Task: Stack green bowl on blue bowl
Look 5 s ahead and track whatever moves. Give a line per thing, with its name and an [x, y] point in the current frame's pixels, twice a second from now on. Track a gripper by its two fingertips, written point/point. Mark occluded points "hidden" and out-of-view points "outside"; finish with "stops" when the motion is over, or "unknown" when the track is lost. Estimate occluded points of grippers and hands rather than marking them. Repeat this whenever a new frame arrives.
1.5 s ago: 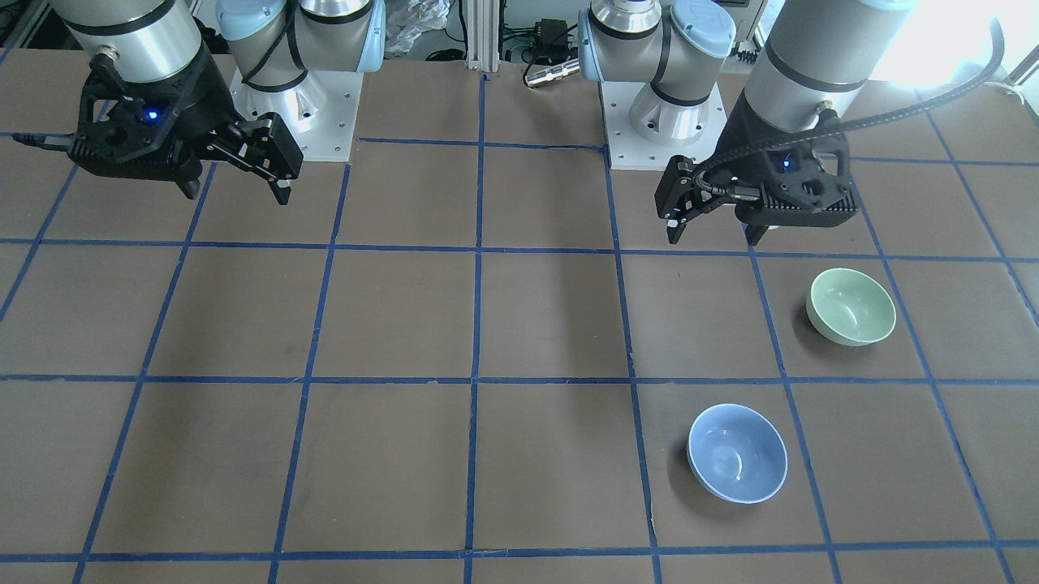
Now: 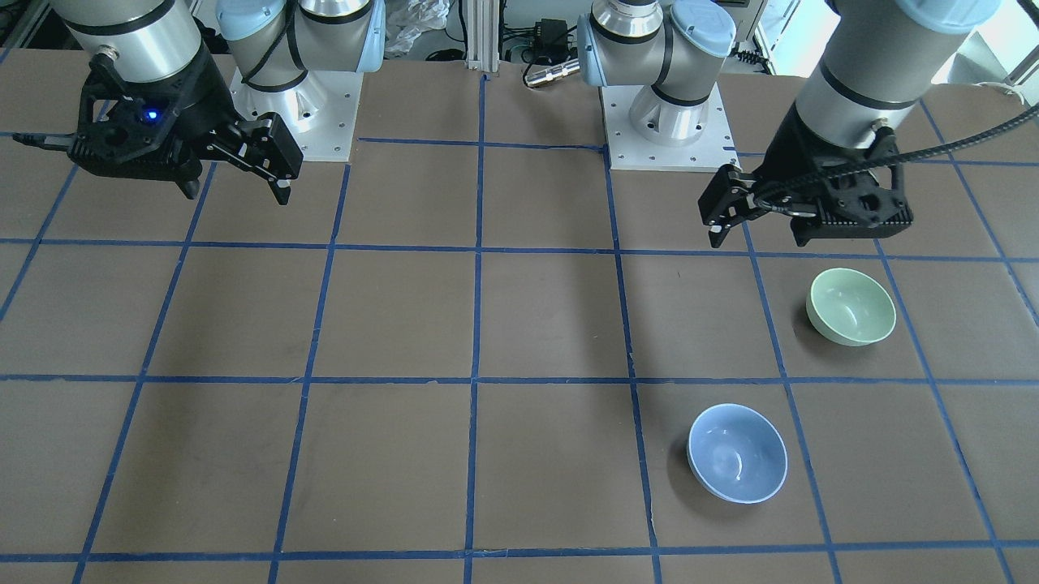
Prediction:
green bowl: [851, 307] [851, 307] [851, 307] [851, 307] [854, 305] [857, 303] [861, 301] [824, 339] [776, 389] [770, 424] [759, 436]
robot's left gripper: [785, 242]/[708, 242] [882, 263]/[815, 262] [928, 284]/[870, 279] [935, 303]/[882, 298] [907, 311]/[863, 307] [883, 306]/[874, 304] [888, 306]/[886, 305] [873, 339]/[870, 339] [813, 387]/[810, 387] [805, 422]/[803, 422] [792, 432]/[790, 432]

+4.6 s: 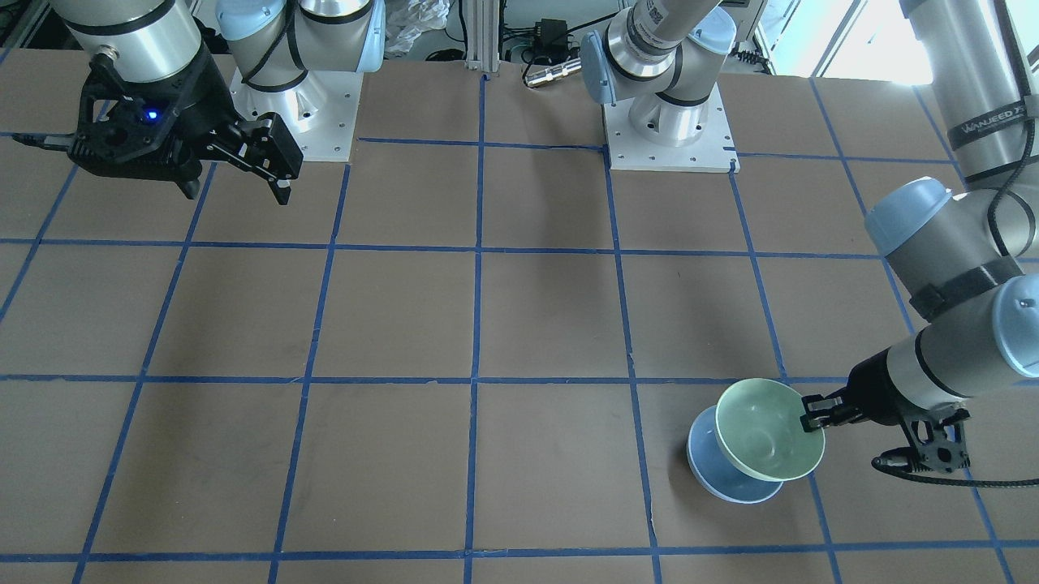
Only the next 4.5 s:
green bowl: [769, 430] [756, 437] [749, 443] stops
robot's left gripper: [804, 425]/[802, 425] [791, 433]/[788, 433] [784, 435]/[782, 435] [788, 434]/[771, 435] [798, 433]/[771, 435] [784, 386]/[743, 387] [761, 272]/[702, 273] [753, 204]/[673, 200] stops

